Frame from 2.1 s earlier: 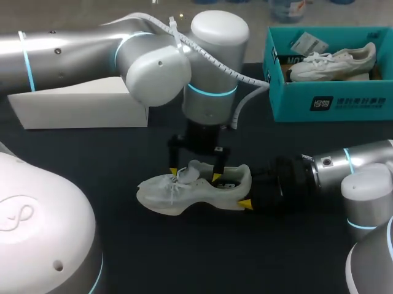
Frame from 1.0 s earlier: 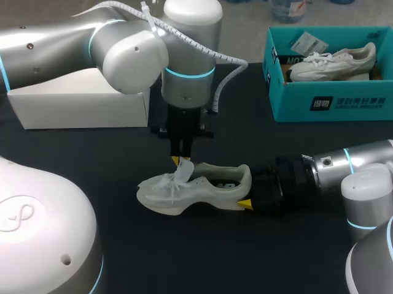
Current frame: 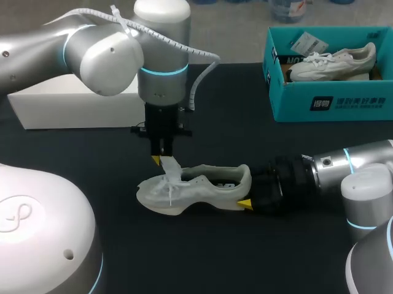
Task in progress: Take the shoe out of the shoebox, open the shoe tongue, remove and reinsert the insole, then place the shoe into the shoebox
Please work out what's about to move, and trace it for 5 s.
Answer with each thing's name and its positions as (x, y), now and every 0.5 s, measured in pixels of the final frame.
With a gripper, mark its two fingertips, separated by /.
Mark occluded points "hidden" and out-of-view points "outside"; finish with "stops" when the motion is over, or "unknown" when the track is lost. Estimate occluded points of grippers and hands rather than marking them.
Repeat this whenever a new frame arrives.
robot's left gripper: (160, 162)/(163, 163) (157, 146)/(183, 153) (166, 131)/(189, 150) (172, 129)/(189, 152) (189, 140)/(195, 165) (203, 166)/(204, 170) (215, 175)/(215, 175) (214, 178)/(214, 179) (211, 191)/(211, 191) (208, 193)/(209, 197) (210, 186)/(211, 197)

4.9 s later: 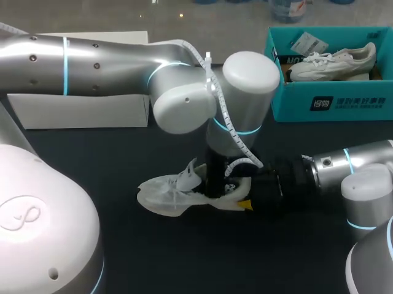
blue and black insole: (198, 192) (198, 192) (198, 192) (198, 191) (198, 190) (198, 185) (201, 184) (210, 184) (215, 178) (216, 178) (218, 182)
robot's left gripper: (210, 187)/(211, 198) (213, 183)/(214, 194) (208, 192)/(208, 200) (207, 194)/(207, 196) (207, 185)/(207, 186) (204, 174)/(204, 175) (206, 180)/(206, 181) (222, 180)/(222, 181) (230, 166)/(230, 167) (221, 171)/(221, 172) (221, 173)/(222, 180)

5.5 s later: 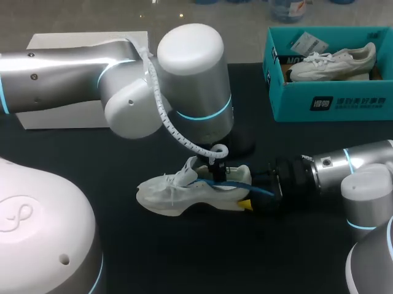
blue and black insole: (220, 186) (220, 186) (221, 184) (223, 183) (234, 167) (238, 124) (232, 101) (232, 102) (232, 102) (228, 89) (226, 72)
robot's left gripper: (220, 174)/(221, 181) (220, 180)/(220, 187) (228, 182)/(228, 189) (228, 181)/(229, 186) (241, 166)/(241, 168) (243, 115)/(243, 116) (233, 95)/(234, 95) (233, 95)/(234, 96) (233, 95)/(234, 96) (229, 81)/(229, 81) (225, 62)/(225, 62)

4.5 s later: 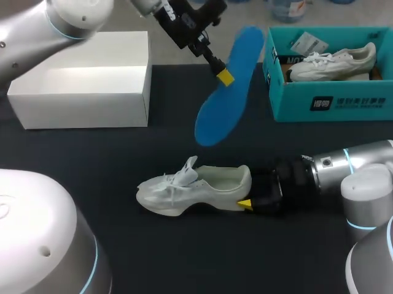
blue and black insole: (228, 89) (226, 72) (222, 66) (219, 61) (216, 55) stops
robot's left gripper: (229, 81)/(229, 81) (225, 62)/(225, 62) (216, 52)/(216, 52) (215, 46)/(216, 46) (214, 48)/(214, 48) stops
robot's right gripper: (238, 204)/(236, 181) (238, 204)/(236, 181) (238, 204)/(236, 181) (238, 204)/(236, 181) (238, 204)/(236, 181) (238, 204)/(236, 181) (242, 205)/(241, 178) (257, 205)/(256, 177) (262, 191)/(260, 164) (264, 182)/(261, 154) (266, 178)/(263, 150)

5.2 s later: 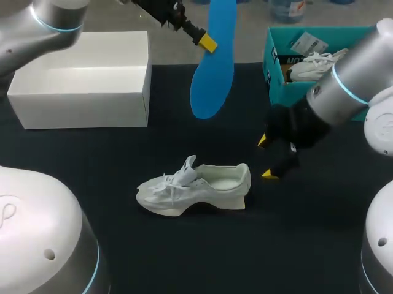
blue and black insole: (216, 56) (216, 56) (216, 56) (212, 52) stops
robot's left gripper: (214, 49)/(214, 49) (214, 49)/(214, 49) (214, 49)/(214, 49) (209, 42)/(209, 42) stops
robot's right gripper: (266, 176)/(262, 149) (266, 176)/(263, 149) (268, 178)/(267, 150) (269, 178)/(268, 150) (269, 178)/(268, 150) (265, 173)/(265, 145) (246, 170)/(248, 142) (233, 173)/(234, 147) (228, 183)/(228, 158) (227, 183)/(226, 165) (229, 173)/(229, 172)

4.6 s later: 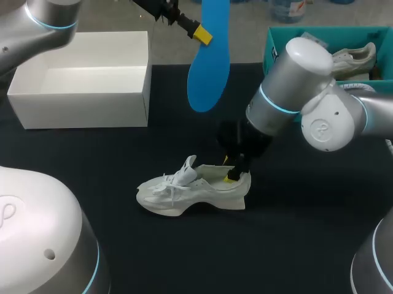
white sneaker: (195, 189) (200, 192) (214, 186) (218, 177) (225, 182) (231, 184) (227, 176) (230, 176) (235, 170) (240, 164) (241, 162)
robot's right gripper: (227, 182)/(227, 168) (231, 172)/(231, 170) (244, 160)/(244, 159) (247, 155)/(247, 154) (258, 167)/(259, 165) (265, 176)/(266, 175) (262, 176)/(264, 175) (264, 176)/(265, 175) (266, 173)/(268, 172) (268, 178)/(270, 178) (267, 180)/(268, 180)

